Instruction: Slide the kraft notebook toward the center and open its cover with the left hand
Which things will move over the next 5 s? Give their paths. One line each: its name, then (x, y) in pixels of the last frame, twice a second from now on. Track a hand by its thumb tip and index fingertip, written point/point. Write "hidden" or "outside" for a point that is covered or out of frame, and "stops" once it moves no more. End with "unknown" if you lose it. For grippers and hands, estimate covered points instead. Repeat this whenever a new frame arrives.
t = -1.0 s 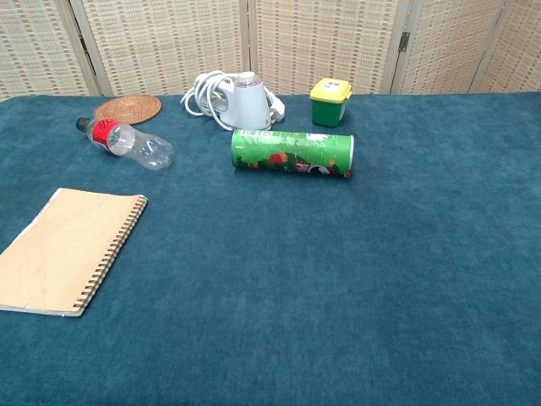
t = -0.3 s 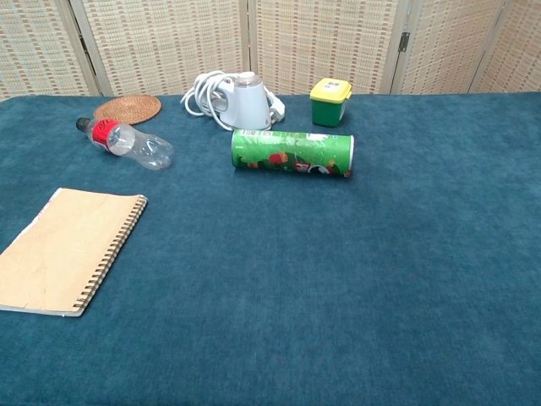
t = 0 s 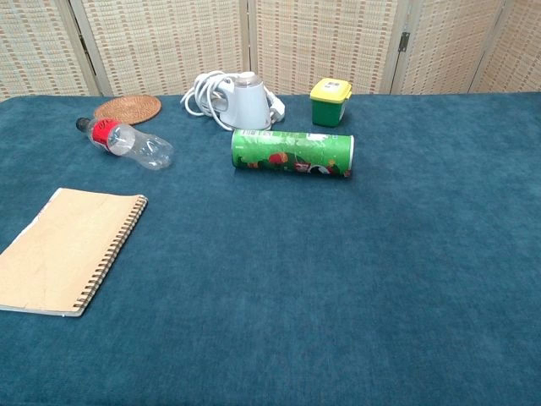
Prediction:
kraft spiral notebook: (66, 248) (66, 248) (66, 248) (66, 248) (69, 248) (88, 247) (113, 242) (134, 233) (155, 230) (145, 242) (122, 259)
left robot hand: outside outside (0, 233)/(27, 169) (0, 247)/(34, 185) (5, 256)/(51, 196) (32, 257)/(83, 201) (59, 253)/(100, 202) (80, 239)/(115, 202) (109, 214)/(133, 208) (120, 184)/(136, 203) (143, 171)/(152, 205)

